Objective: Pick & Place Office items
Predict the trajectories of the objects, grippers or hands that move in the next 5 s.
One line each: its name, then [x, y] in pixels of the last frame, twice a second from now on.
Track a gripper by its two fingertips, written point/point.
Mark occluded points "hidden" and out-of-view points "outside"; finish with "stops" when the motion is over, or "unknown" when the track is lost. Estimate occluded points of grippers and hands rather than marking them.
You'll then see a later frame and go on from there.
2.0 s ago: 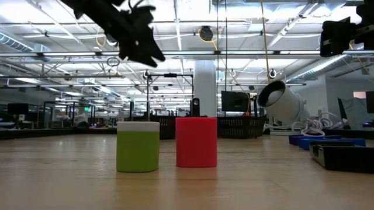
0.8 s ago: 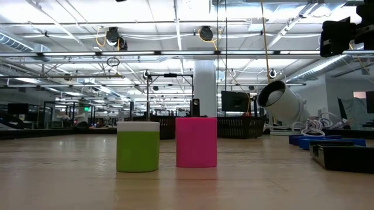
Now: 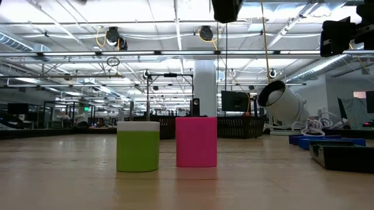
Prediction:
pink plug charger: [196, 141] [196, 141] [196, 141] [196, 141] [198, 140] [200, 140] [171, 52] [149, 63] [144, 97] [142, 107] [142, 111]
robot's left gripper: outside [219, 45]/[228, 15] [214, 88]/[221, 76] [209, 131]/[216, 133] [204, 128]/[210, 130] [208, 126]/[213, 127] [176, 37]/[181, 30] [151, 57]/[155, 58] [142, 98]/[148, 98] [144, 106]/[150, 106] [145, 108]/[151, 108]

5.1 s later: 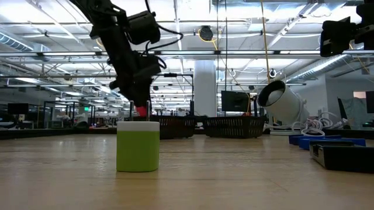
green and white plug charger: [138, 145] [138, 145] [138, 145] [138, 145] [138, 145] [138, 145] [138, 145] [138, 145] [141, 144] [143, 143] [153, 141]
robot's left gripper: [146, 110]/[151, 109] [143, 124]/[150, 124] [147, 113]/[155, 113] [162, 80]/[173, 72] [203, 38]/[208, 18] [228, 16]/outside [179, 46]/[173, 19] [170, 106]/[161, 100] [164, 127]/[153, 133] [169, 143]/[161, 152] [175, 147]/[174, 150]

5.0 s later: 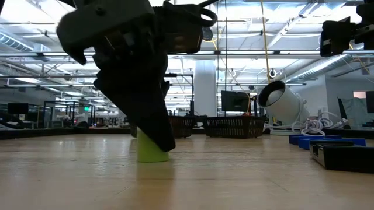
green and white plug charger: [153, 141] [144, 141] [135, 140] [134, 139] [132, 139] [132, 139] [140, 123] [159, 62] [149, 75] [151, 104] hidden
robot's left gripper: [175, 147]/[174, 150] [163, 154]/[161, 156] [138, 145]/[129, 147] [153, 130]/[139, 130] [138, 134]/[113, 136] [143, 132]/[120, 136] [146, 131]/[132, 133] [163, 50]/[161, 48] [149, 77]/[152, 76] [151, 107]/[154, 106] [152, 116]/[155, 116]

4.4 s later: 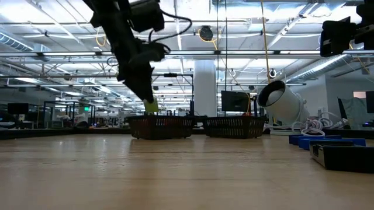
robot's left gripper: [151, 102]/[154, 101] [152, 115]/[155, 116] [151, 118]/[154, 118] [150, 119]/[154, 119] [152, 121]/[157, 121] [155, 118]/[160, 117] [148, 120]/[153, 119] [146, 119]/[153, 116] [148, 69]/[151, 59] [138, 39]/[138, 26] [127, 17]/[121, 1]

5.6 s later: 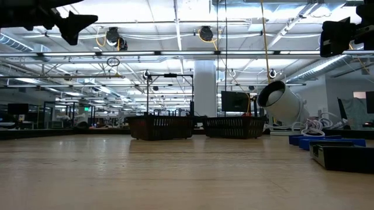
robot's left gripper: [99, 17]/outside [98, 27]/[81, 10] [90, 30]/[75, 14] [94, 44]/[81, 31] stops
robot's right gripper: [367, 22]/[332, 37] [368, 22]/[332, 37] [368, 22]/[332, 37] [367, 22]/[332, 37] [367, 22]/[332, 37] outside outside outside [241, 32]/[247, 52] [301, 119]/[314, 128] [323, 147]/[334, 152]

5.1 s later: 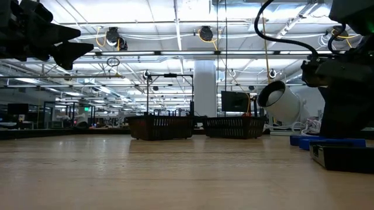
flat dark blue case: [316, 141] [311, 140] [307, 139] [296, 133] [263, 109] [230, 84] [219, 89] [224, 113] hidden hidden hidden
robot's right gripper: [323, 150]/[332, 153] [308, 149]/[311, 150] [306, 149]/[308, 149] [291, 138]/[294, 138] [242, 87]/[245, 91] [210, 63]/[215, 67] [219, 88]/[225, 91] [218, 111]/[224, 112] [217, 113]/[226, 115] [193, 84]/[198, 91] outside/[181, 21]

